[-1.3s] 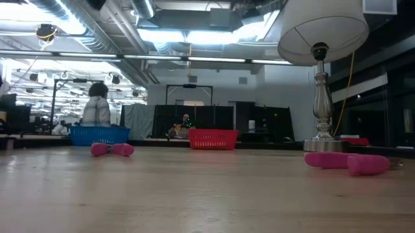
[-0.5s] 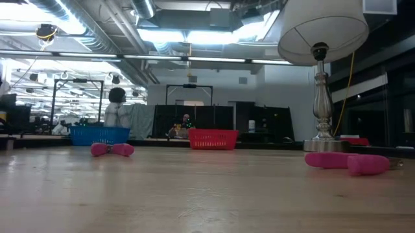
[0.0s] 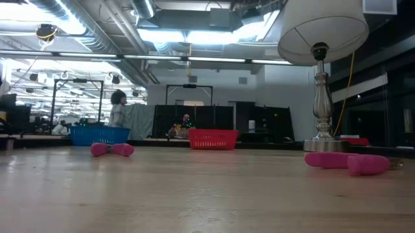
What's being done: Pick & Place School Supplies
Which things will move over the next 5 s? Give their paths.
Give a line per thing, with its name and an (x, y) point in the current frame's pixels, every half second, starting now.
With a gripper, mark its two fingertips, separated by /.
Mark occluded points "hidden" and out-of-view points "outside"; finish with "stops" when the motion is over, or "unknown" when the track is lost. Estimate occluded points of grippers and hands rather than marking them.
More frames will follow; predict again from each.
small yellow eraser: hidden hidden hidden hidden hidden (110, 85) (113, 100) (111, 109) hidden hidden hidden
robot's left gripper: outside outside outside outside (128, 12)/(129, 12) (107, 75)/(107, 75) (109, 99)/(110, 99) (105, 109)/(106, 109) (112, 107)/(117, 104) (147, 87)/(150, 81) (131, 93)/(128, 89)

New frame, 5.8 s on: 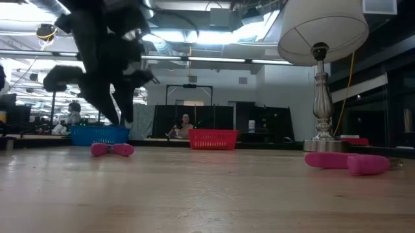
pink-handled hole punch: (112, 150) (112, 150) (124, 128) (171, 44) hidden hidden hidden hidden hidden hidden hidden
robot's left gripper: (129, 122)/(119, 125) (132, 143)/(122, 145) (130, 151)/(128, 151) (193, 22)/(193, 21) outside outside outside outside outside (183, 19)/(186, 10) (181, 10)/outside

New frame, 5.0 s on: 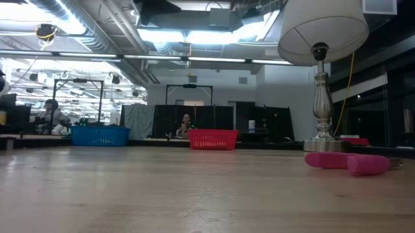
pink-handled hole punch: (353, 163) (353, 163) (353, 163) (353, 163) (353, 163) (353, 163) (353, 163) (353, 163) (353, 163) (353, 163) (343, 157)
robot's right gripper: outside outside outside outside outside outside outside outside (334, 54)/(331, 70) (330, 99)/(313, 102) (338, 164)/(319, 160)

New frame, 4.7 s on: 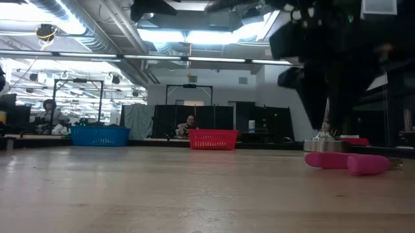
pink-handled hole punch: (353, 163) (337, 153) (332, 131) (368, 69) hidden hidden hidden hidden hidden hidden hidden
robot's left gripper: (177, 14)/(181, 3) (177, 11)/(181, 0) (178, 10)/outside (177, 11)/(180, 1) (176, 13)/(180, 3) (175, 15)/(180, 5) (178, 10)/outside (178, 10)/outside (177, 11)/outside (165, 27)/(171, 19) (118, 22)/(120, 13)
robot's right gripper: (335, 129)/(318, 130) (338, 175)/(321, 170) (289, 137)/(289, 136) (361, 73)/(363, 75) outside outside outside outside outside (401, 17)/(396, 35) (265, 38)/(269, 50)

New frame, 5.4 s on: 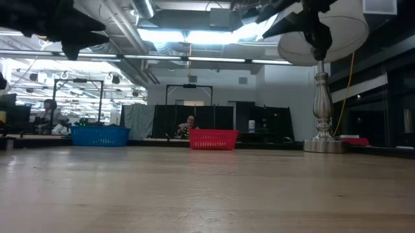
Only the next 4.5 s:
robot's left gripper: (110, 41)/(108, 31) (107, 56)/(101, 49) (112, 66)/(106, 60) (112, 71)/(107, 62) stops
robot's right gripper: (257, 24)/(263, 37) (261, 20)/(268, 32) (265, 15)/(271, 26) (245, 50)/(248, 60) (254, 24)/(252, 33) (307, 41)/(302, 50) (319, 55)/(313, 62) (331, 52)/(324, 59) stops

